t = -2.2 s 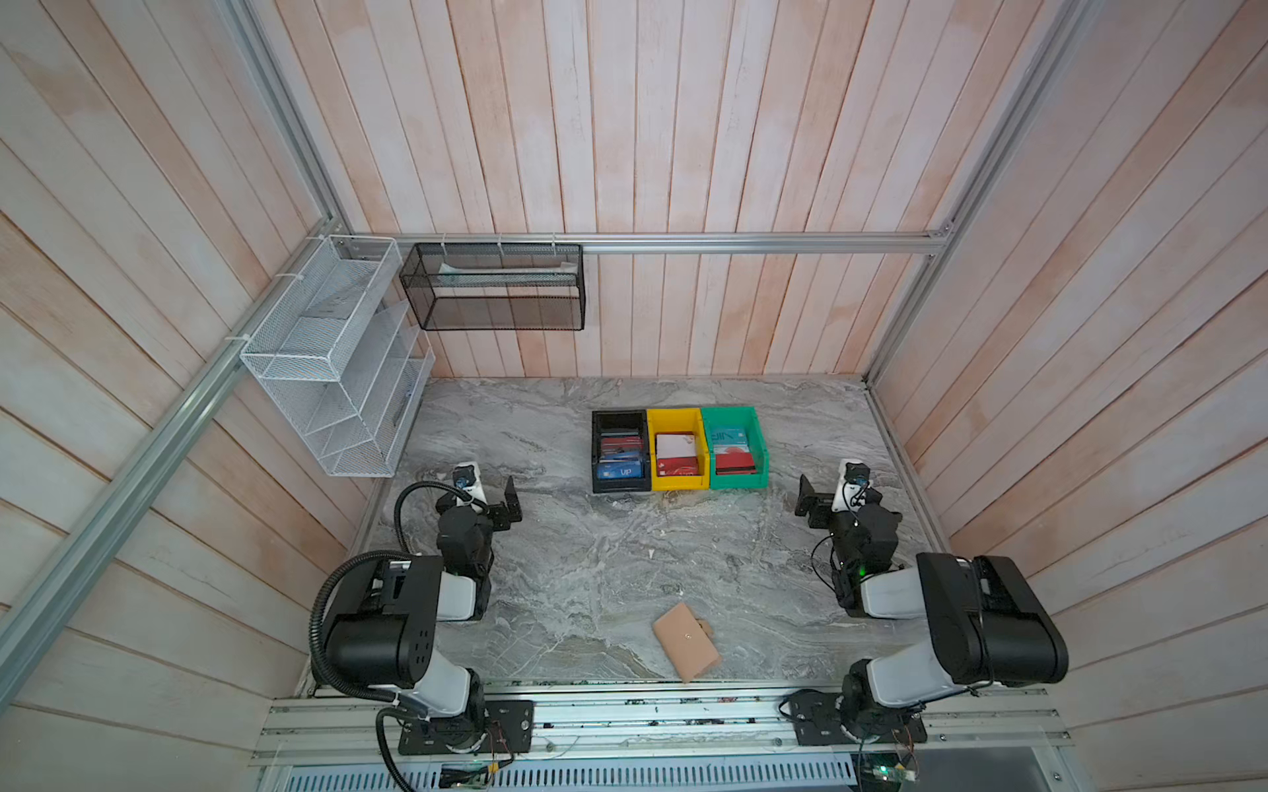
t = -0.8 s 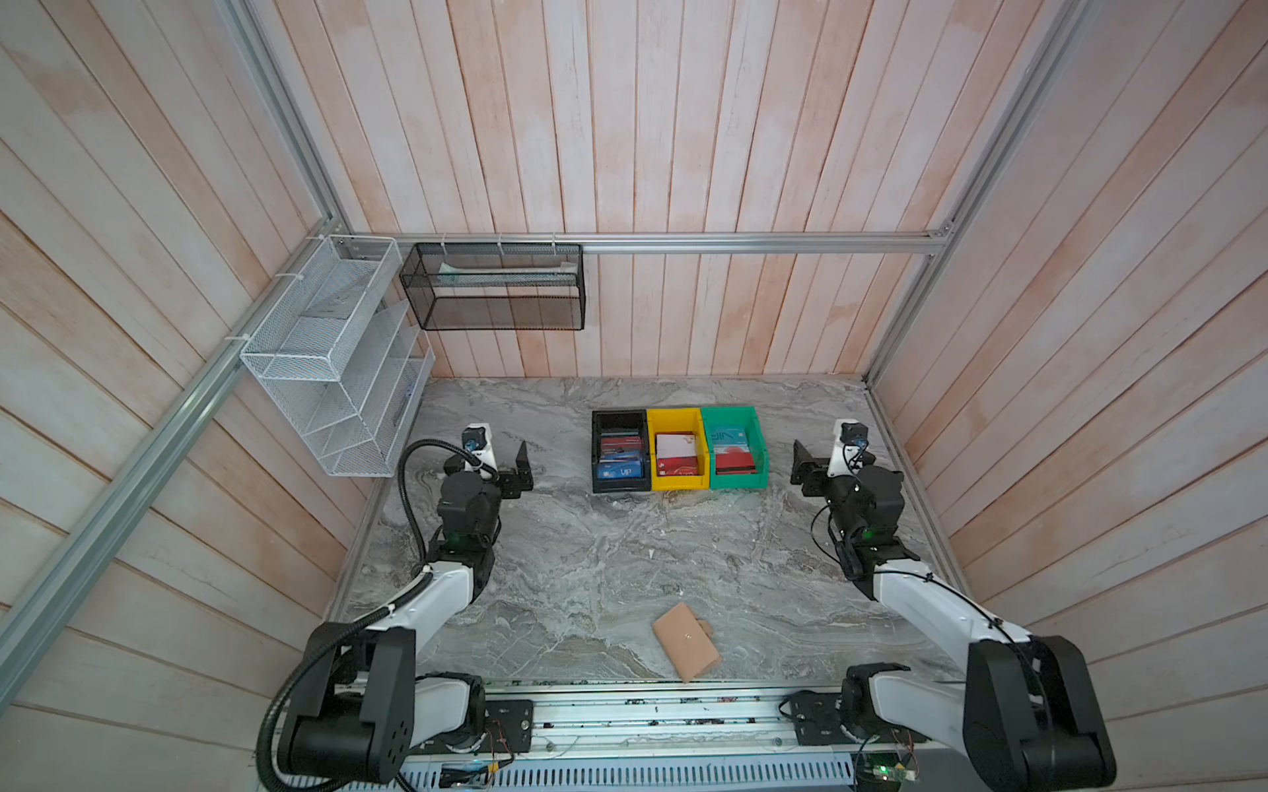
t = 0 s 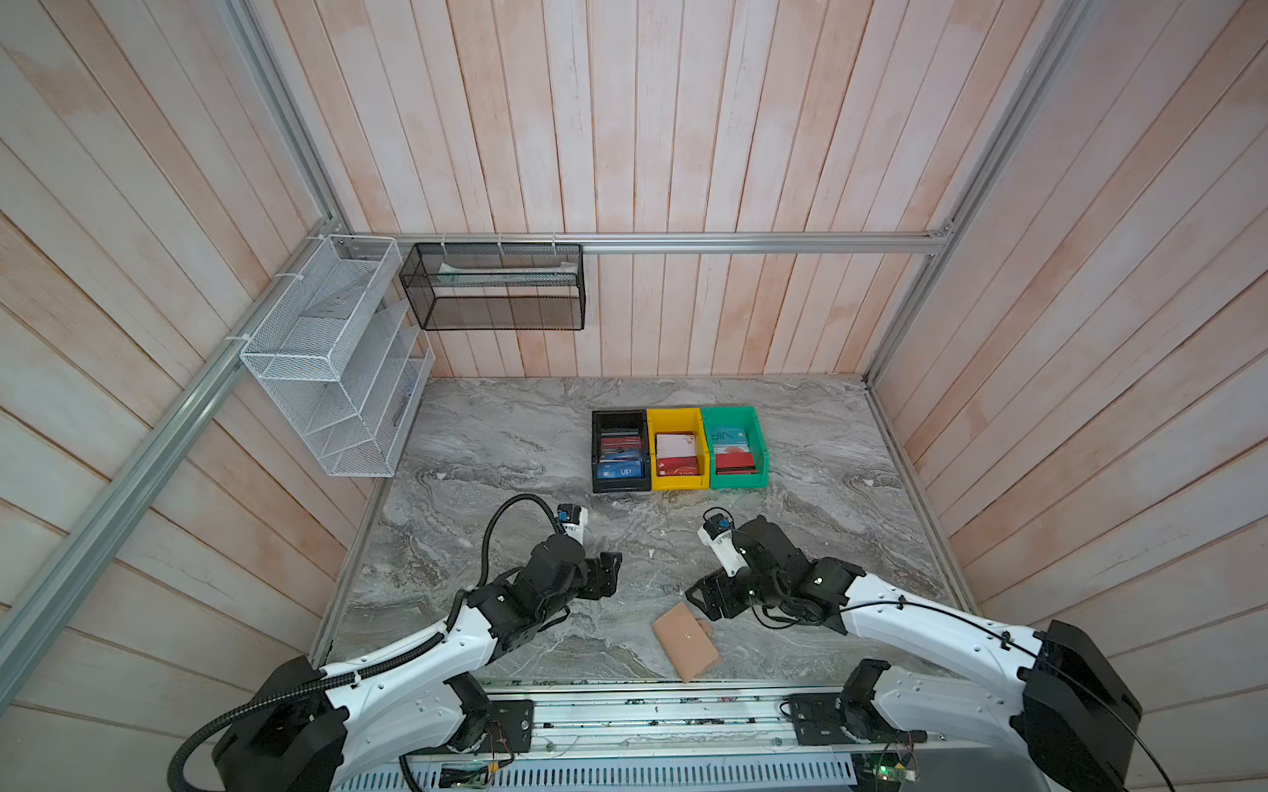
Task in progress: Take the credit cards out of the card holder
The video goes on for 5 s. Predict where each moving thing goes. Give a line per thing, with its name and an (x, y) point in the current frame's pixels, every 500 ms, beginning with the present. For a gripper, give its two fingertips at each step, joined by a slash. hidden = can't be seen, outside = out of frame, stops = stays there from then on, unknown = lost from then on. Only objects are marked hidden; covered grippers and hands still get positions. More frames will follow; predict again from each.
tan card holder: (685, 640) (685, 640) (685, 640) (685, 640) (668, 599) (644, 552) (629, 528) stops
robot's left gripper: (582, 554)/(620, 557) (577, 578)/(613, 574) (582, 583)/(615, 578) (582, 584)/(614, 578) (580, 583)/(612, 578) (561, 562)/(592, 551) (556, 557)/(585, 544) (553, 557)/(582, 544) (552, 542)/(580, 529) (577, 513)/(600, 501) (586, 527)/(607, 516)
robot's right gripper: (688, 594)/(717, 578) (688, 630)/(709, 616) (685, 644)/(701, 631) (688, 647)/(694, 642) (675, 608)/(676, 607) (636, 535)/(636, 535) (627, 548)/(637, 538) (617, 561)/(625, 552) (612, 552)/(618, 544) (606, 555)/(610, 549) (605, 558)/(609, 552)

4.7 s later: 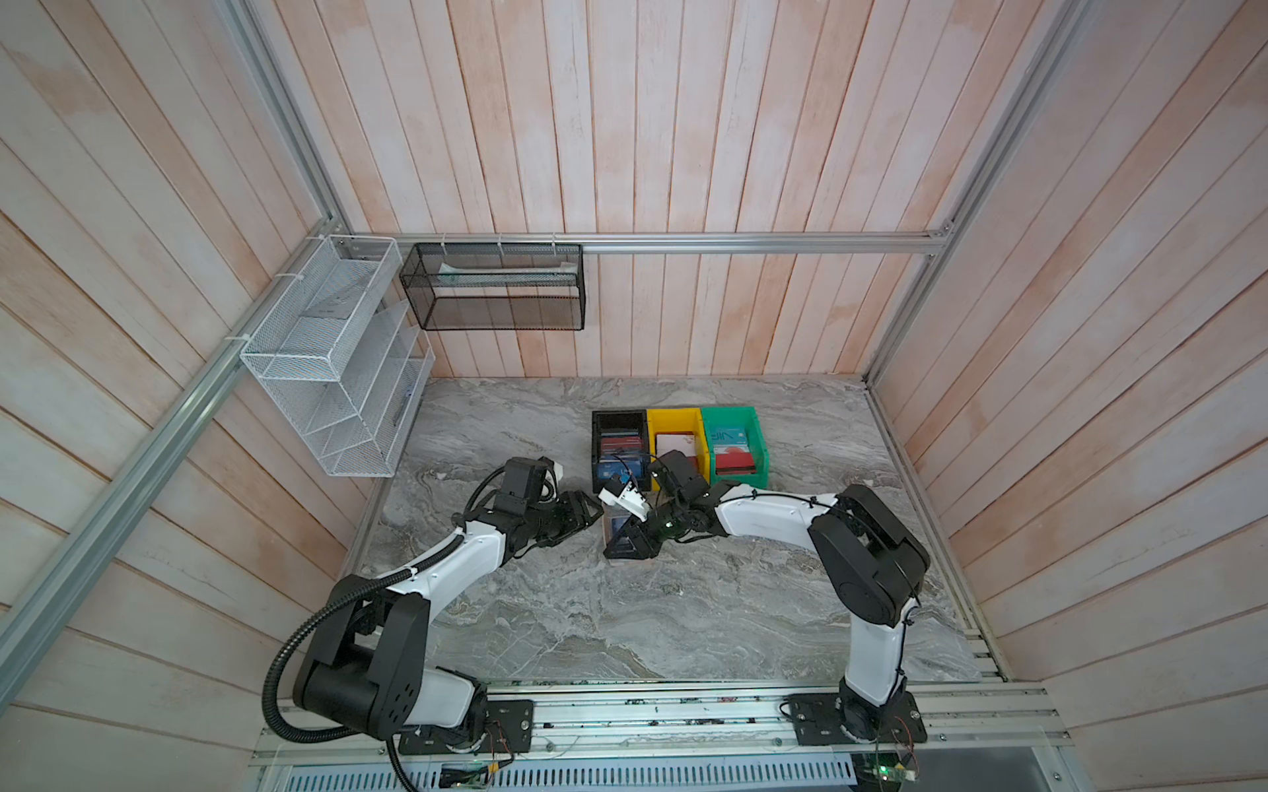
robot's left gripper: (582, 523)/(603, 512) (593, 527)/(607, 520) (596, 528)/(598, 527) (590, 542)/(592, 540) (580, 536)/(595, 530) (569, 542)/(577, 540) (579, 543)/(581, 542) (579, 540)/(586, 539) (584, 541)/(585, 541) (604, 539)/(604, 539) (608, 546)/(608, 545)
robot's right gripper: (605, 555)/(609, 549) (606, 557)/(610, 551) (626, 531)/(630, 528) (626, 537)/(630, 535) (631, 538)/(634, 536) (630, 538)/(634, 536) (632, 539)/(635, 537) (633, 539)/(636, 537) (633, 539)/(636, 538) (633, 540)/(636, 538) (643, 543)/(646, 542)

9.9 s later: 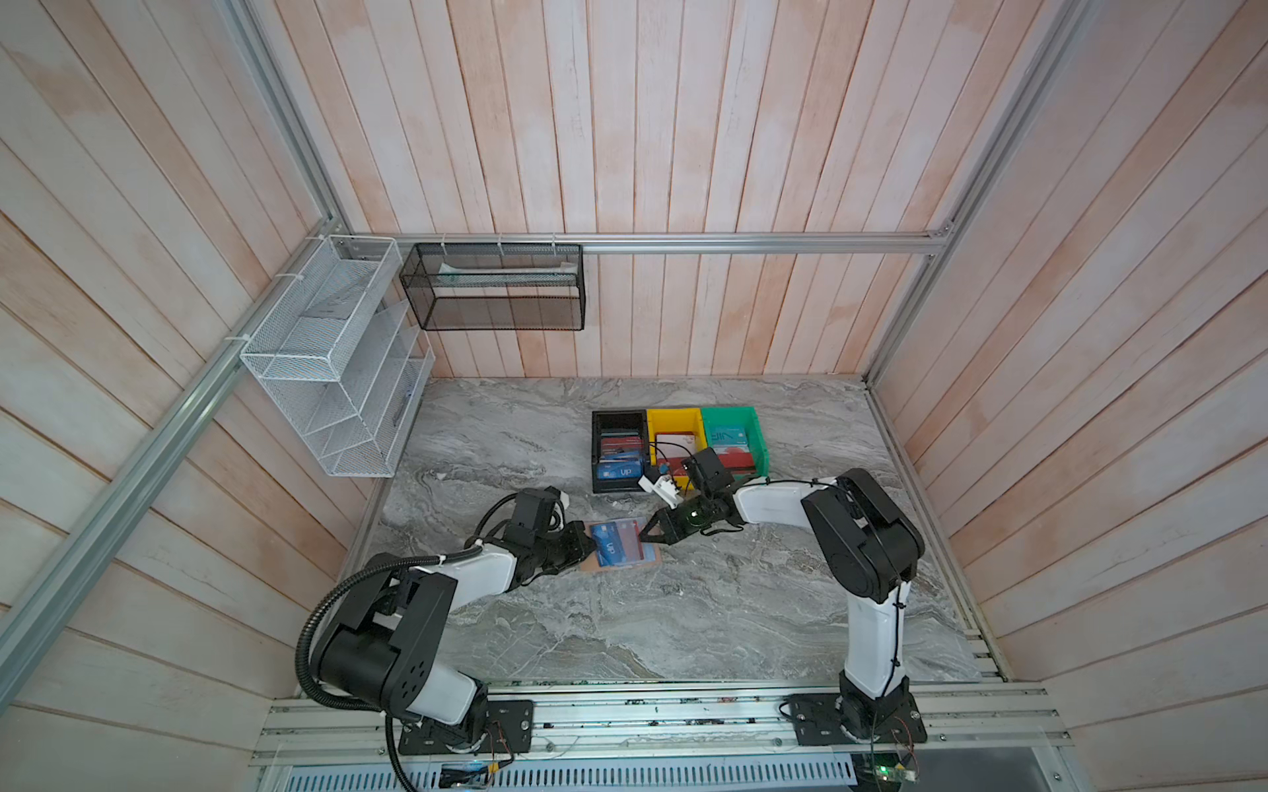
blue credit card: (606, 544) (603, 530) (603, 517) (609, 512) (611, 513) (614, 507) (619, 472) (620, 446) (618, 461) stops
robot's left gripper: (595, 545)/(595, 545) (587, 537)/(587, 537) (595, 519)/(595, 519) (600, 511)/(600, 511) (600, 517)/(600, 517) (597, 526)/(602, 522) (596, 528)/(603, 524) stops
robot's right gripper: (640, 539)/(642, 539) (642, 537)/(645, 536) (626, 523)/(632, 519) (622, 525)/(627, 522) (621, 522)/(623, 521) (622, 522)/(622, 522) (625, 469)/(625, 469) (632, 458)/(632, 457) (640, 462)/(640, 461) (637, 468)/(637, 467) (634, 471)/(634, 471)

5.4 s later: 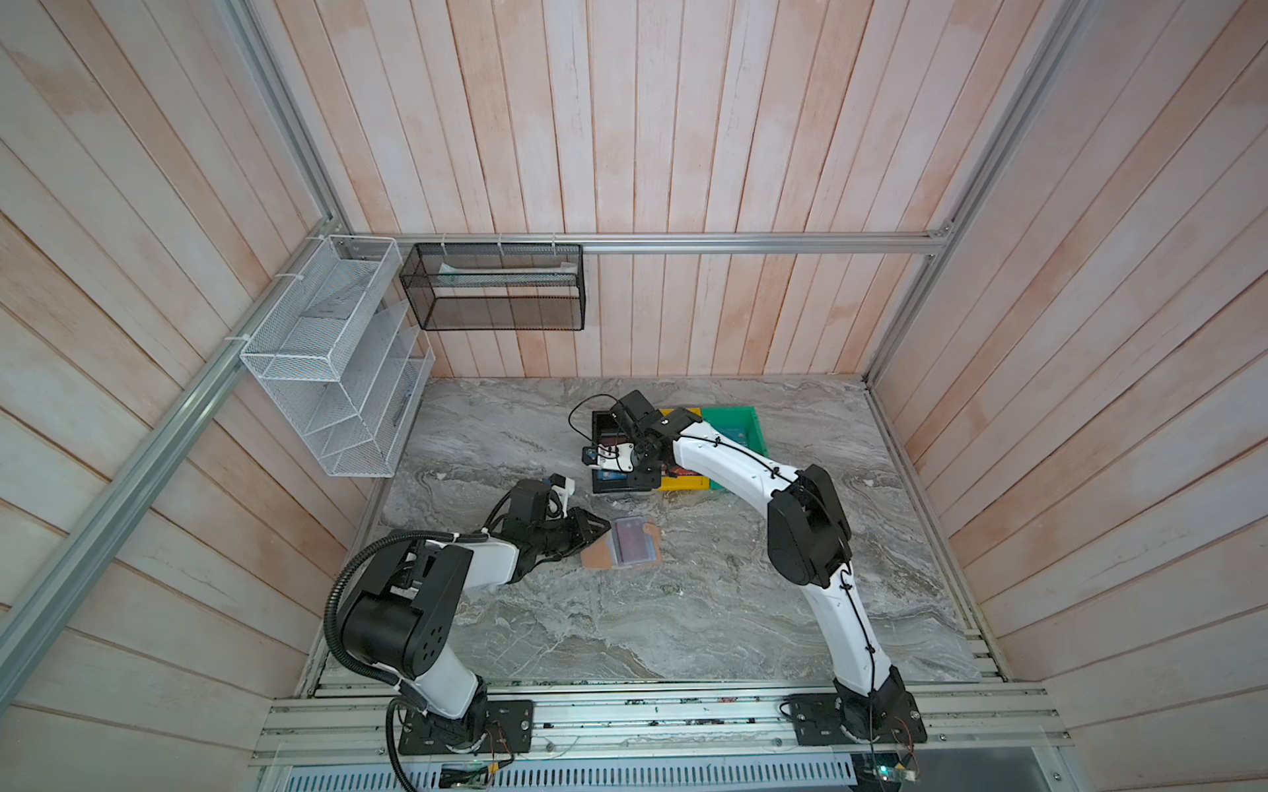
robot's left gripper: (604, 530)/(610, 526) (600, 529)/(606, 524) (599, 530)/(605, 525) (597, 529)/(603, 525) (592, 537)/(596, 534) (587, 545)/(593, 542) (588, 549)/(593, 546) (588, 548)/(594, 544) (585, 543)/(593, 539) (588, 533)/(595, 528) (606, 546)/(611, 541)
robot's right gripper: (633, 471)/(633, 471) (632, 472)/(632, 471) (629, 468)/(629, 461) (624, 450)/(625, 442) (641, 502)/(641, 500) (632, 532)/(633, 532) (650, 534)/(650, 533) (638, 537)/(639, 536) stops

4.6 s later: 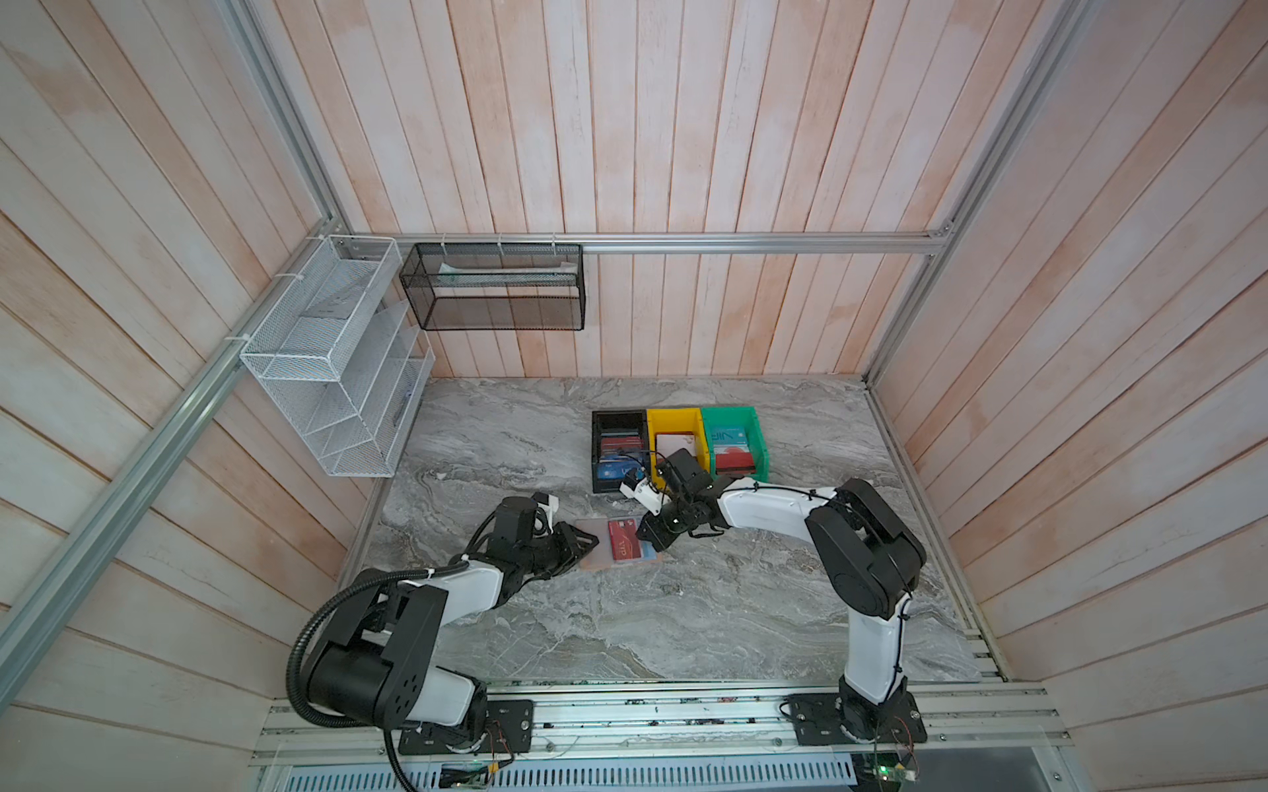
red credit card: (624, 539) (624, 539) (624, 539) (622, 539) (621, 540) (616, 539) (605, 533) (602, 528) (605, 519) (608, 512) (610, 509)
robot's left gripper: (592, 546)/(598, 541) (607, 544)/(612, 540) (611, 544)/(614, 541) (613, 544)/(614, 542) (611, 545)/(612, 544) (603, 543)/(603, 543) (595, 538)/(595, 538) (592, 527)/(592, 527) (595, 524)/(595, 524) stops

